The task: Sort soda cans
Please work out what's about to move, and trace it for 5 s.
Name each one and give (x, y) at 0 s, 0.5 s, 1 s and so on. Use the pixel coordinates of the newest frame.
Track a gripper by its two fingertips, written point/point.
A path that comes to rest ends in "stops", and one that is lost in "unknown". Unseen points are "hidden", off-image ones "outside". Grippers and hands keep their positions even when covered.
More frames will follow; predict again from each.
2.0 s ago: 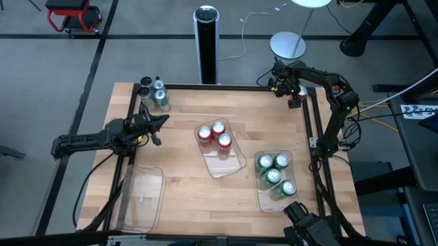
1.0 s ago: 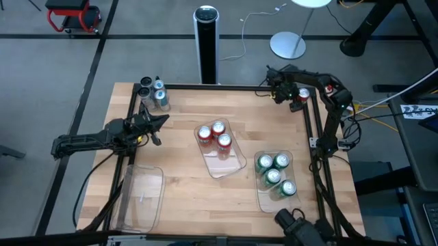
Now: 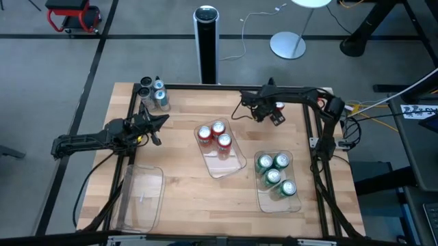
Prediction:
red soda can: (278, 108) hidden hidden (240, 150) (234, 153) (234, 153) (233, 156) stops
robot's left gripper: (169, 115)/(169, 115) (169, 116)/(169, 116) (169, 116)/(169, 116) (169, 116)/(169, 116) (170, 116)/(170, 116) (170, 116)/(170, 116) (170, 116)/(170, 116) (170, 116)/(170, 116) (169, 116)/(169, 116) (155, 97)/(155, 97) (148, 78)/(148, 78)
robot's right gripper: (276, 113)/(269, 105) (259, 119)/(251, 111) (250, 142)/(240, 133) (236, 159)/(225, 154) (238, 156)/(225, 155) (238, 156)/(225, 155) (239, 158)/(223, 157) (237, 163)/(220, 160) (237, 162)/(220, 158) (241, 149)/(235, 141) (243, 150)/(240, 140)

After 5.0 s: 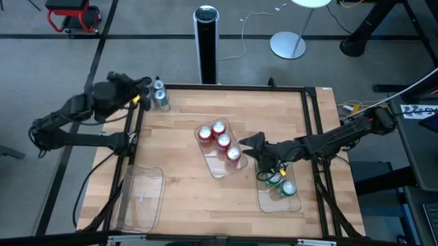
robot's left gripper: (148, 78)/(148, 78) (158, 83)/(158, 83) (156, 87)/(163, 92) (156, 89)/(164, 96) (153, 85)/(164, 95) (154, 87)/(167, 97) (155, 91)/(169, 99) (154, 90)/(167, 98) (157, 91)/(170, 98) (157, 96)/(170, 104) (160, 97)/(168, 102)
robot's right gripper: (243, 150)/(240, 140) (238, 152)/(240, 141) (239, 157)/(240, 150) stops

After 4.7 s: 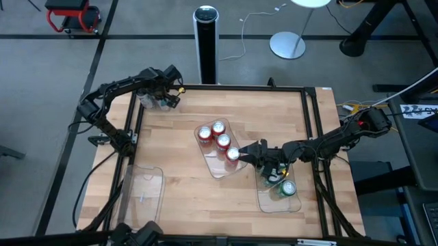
silver can with blue top: (162, 100) (162, 103) hidden (166, 143) (157, 166) (150, 180) hidden hidden hidden hidden (149, 178)
robot's left gripper: (157, 95)/(169, 103) (160, 97)/(167, 103) (161, 99)/(168, 106) (163, 126)/(169, 134) (153, 156)/(158, 164) (141, 171)/(148, 179) (145, 170)/(152, 178) (147, 170)/(155, 181) (144, 170)/(152, 182) (155, 150)/(165, 162) (171, 121)/(181, 132)

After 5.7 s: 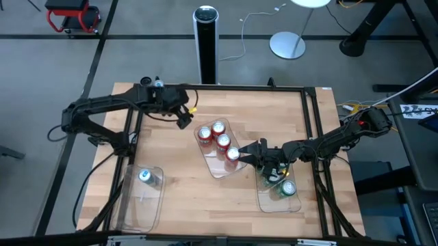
robot's left gripper: (179, 101)/(189, 114) (172, 93)/(186, 103) (160, 83)/(174, 93) (140, 80)/(157, 84) (136, 86)/(152, 94) (135, 86)/(150, 94) (134, 88)/(150, 96) (137, 91)/(152, 99) (146, 97)/(160, 104) (147, 99)/(156, 104) (150, 101)/(159, 107)

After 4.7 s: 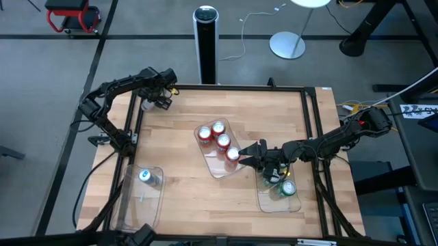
silver can with black top: (147, 100) (153, 105) (171, 128) (161, 160) (153, 185) hidden hidden hidden (146, 195) stops
robot's left gripper: (146, 100)/(155, 105) (153, 103)/(161, 109) (166, 122)/(172, 130) (162, 156)/(166, 165) (147, 178)/(153, 187) (136, 186)/(144, 194) (144, 190)/(152, 198) (146, 190)/(154, 199) (143, 188)/(152, 200) (145, 174)/(154, 183) (166, 151)/(171, 162)

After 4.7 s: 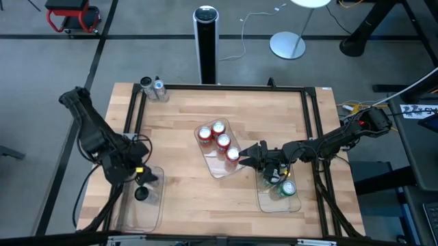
robot's left gripper: (151, 169)/(158, 178) (169, 132)/(177, 142) (159, 99)/(173, 107) (155, 81)/(172, 90) (156, 77)/(174, 86) (155, 60)/(173, 71) (156, 66)/(169, 79) (157, 73)/(167, 87) (155, 75)/(165, 89) (155, 79)/(163, 92) (157, 82)/(165, 96)

